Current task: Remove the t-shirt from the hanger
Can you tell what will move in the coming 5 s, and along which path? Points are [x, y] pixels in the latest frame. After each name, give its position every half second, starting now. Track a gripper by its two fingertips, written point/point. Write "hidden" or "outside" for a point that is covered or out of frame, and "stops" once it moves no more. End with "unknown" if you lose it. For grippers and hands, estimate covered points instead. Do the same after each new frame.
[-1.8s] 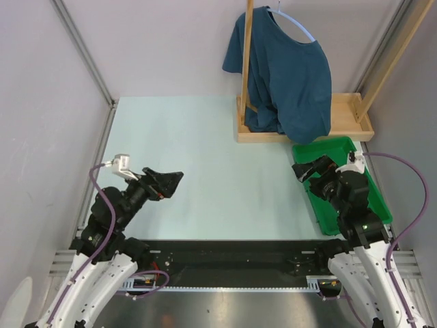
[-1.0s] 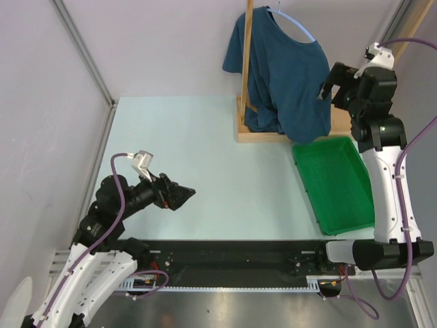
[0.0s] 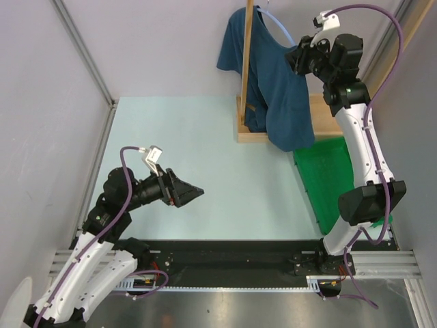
dark blue t-shirt: [271, 81] [268, 81] [269, 73] [276, 74] [320, 109] [267, 143] [227, 162] [222, 167] stops
light blue hanger: [266, 31] [261, 29] [273, 21] [288, 34] [342, 76] [264, 128] [199, 159] [190, 165] [191, 166] stops
robot's left gripper: [192, 185]/[203, 190] [192, 185]/[203, 188] [192, 186]/[203, 189] [192, 187]/[202, 190] [195, 187]/[205, 189] [176, 178]/[189, 180] [148, 172]/[164, 172] [164, 162]/[178, 163] [177, 152]/[183, 153] [184, 154]/[188, 154] [178, 159]/[189, 162]
robot's right gripper: [285, 55]/[289, 54] [280, 48]/[282, 48] [296, 39]/[298, 40] [314, 52]/[315, 54] [375, 99]/[375, 102] [288, 131]/[290, 132] [218, 180]/[220, 179] [232, 167]/[233, 165] [231, 173]/[231, 171] [227, 178]/[227, 176] [229, 175]/[230, 172]

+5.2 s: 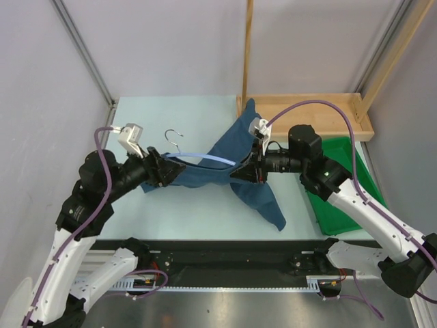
dark blue t-shirt: [222, 168] [210, 173] [187, 183] [181, 185] [178, 186] [178, 184] [190, 184] [191, 188] [187, 190] [190, 191] [193, 192]
light blue hanger: [190, 167] [185, 166] [176, 163] [171, 161] [170, 164] [169, 171] [177, 173] [178, 174] [183, 164] [195, 163] [204, 172]
robot's left gripper: [174, 162]/[185, 164] [175, 152]/[185, 152] [177, 137]/[177, 137] [170, 131]/[170, 131] [169, 134]/[169, 134] [172, 144]/[172, 144] [168, 148]/[168, 148] [172, 146]/[172, 146] [176, 134]/[176, 134] [191, 133]/[191, 133] [209, 146]/[209, 146]
robot's right gripper: [230, 174]/[230, 172] [227, 180]/[227, 178] [229, 190]/[239, 170] [237, 196]/[252, 182] [229, 185]/[233, 182] [256, 163]/[256, 163] [287, 167]/[287, 167] [277, 175]/[277, 175] [244, 189]/[256, 187] [257, 176]/[278, 171] [256, 179]/[269, 169]

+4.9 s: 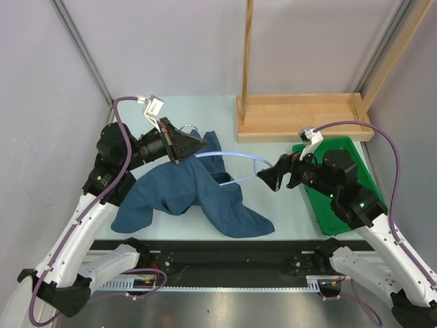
dark blue t-shirt: [192, 192] [195, 192] [196, 191] [210, 189] [213, 188] [214, 188] [209, 187] [199, 183] [203, 190] [208, 193] [208, 193]
light blue hanger: [203, 170] [206, 177] [208, 171] [229, 162] [231, 160] [233, 158] [242, 154] [272, 146] [316, 138] [310, 99] [302, 52]
robot's left gripper: [207, 142]/[207, 142] [211, 149]/[211, 149] [204, 137]/[212, 145] [135, 150]/[158, 147] [173, 184]/[190, 181] [177, 181]/[191, 177] [171, 168]/[171, 168] [146, 147]/[146, 147] [178, 155]/[179, 155] [199, 181]/[215, 185] [201, 193]/[213, 198]
robot's right gripper: [258, 173]/[276, 164] [253, 190]/[258, 181] [255, 188]/[256, 187] [267, 179]/[268, 178] [270, 177]/[271, 177] [271, 177]/[272, 177] [280, 179]/[281, 178] [306, 179]/[307, 178] [340, 176]/[341, 176] [324, 121]/[326, 121] [330, 76]/[331, 77]

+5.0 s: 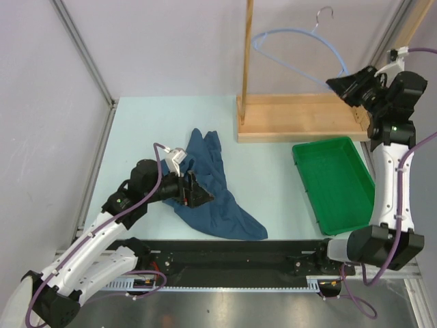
light blue hanger: [302, 53] [297, 36] [299, 20] [302, 31] [304, 34] [308, 28] [313, 21] [317, 32] [320, 36] [322, 34] [319, 33]
robot's left gripper: [200, 191]/[213, 197] [200, 195]/[212, 201] [199, 196]/[211, 202] [198, 195]/[211, 202] [197, 194]/[210, 201] [197, 194]/[210, 200] [197, 193]/[210, 200] [197, 193]/[210, 200] [190, 186]/[206, 191] [170, 183]/[191, 177] [152, 182]/[173, 172]
robot's right gripper: [329, 81]/[330, 82] [328, 66]/[329, 67] [331, 47]/[331, 48] [330, 56]/[331, 57] [333, 56]/[334, 57] [335, 51]/[336, 52] [340, 43]/[341, 43] [343, 54]/[344, 55] [323, 72]/[337, 77] [289, 130]/[311, 137] [211, 187]/[230, 179]

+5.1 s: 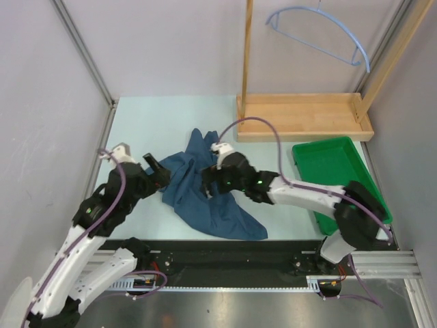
dark blue t-shirt: [206, 192] [205, 192] [205, 192] [213, 180] [251, 148] [319, 132] [354, 121] [344, 166] [343, 196] [343, 193] [337, 194]
robot's left gripper: [147, 182]/[168, 171] [121, 186]/[139, 171] [126, 185]/[145, 172] [134, 185]/[153, 173] [144, 182]/[162, 171] [149, 180]/[167, 170] [153, 178]/[171, 168] [152, 178]/[170, 169] [157, 180]/[176, 172] stops
robot's right gripper: [201, 189]/[220, 179] [163, 180]/[179, 167] [174, 185]/[188, 173] [185, 190]/[186, 190] [243, 119]/[245, 119] [330, 107]/[332, 108] [374, 87]/[375, 88] [357, 141]/[359, 141] [365, 172]/[366, 173] [371, 169]/[371, 170] [339, 160]/[340, 161]

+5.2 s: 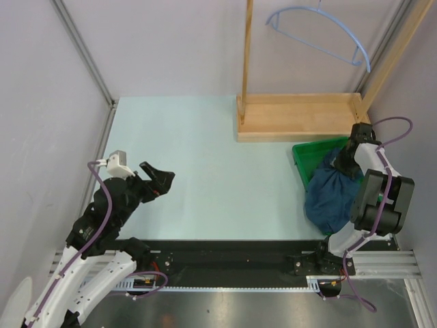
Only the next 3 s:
dark blue t-shirt: [335, 194] [334, 196] [334, 195] [336, 187] [335, 179] stops
robot's left gripper: [154, 181]/[172, 173] [157, 181]/[175, 173] [159, 181]/[178, 174] [160, 182]/[178, 174] [161, 183]/[180, 176] [192, 187]/[210, 186] [202, 200]/[216, 206]
robot's right gripper: [334, 171]/[343, 177] [330, 168]/[352, 182] [329, 191]/[337, 199] [330, 195]/[340, 207] [330, 179]/[345, 192] [312, 153]/[336, 165] [241, 203]/[261, 198]

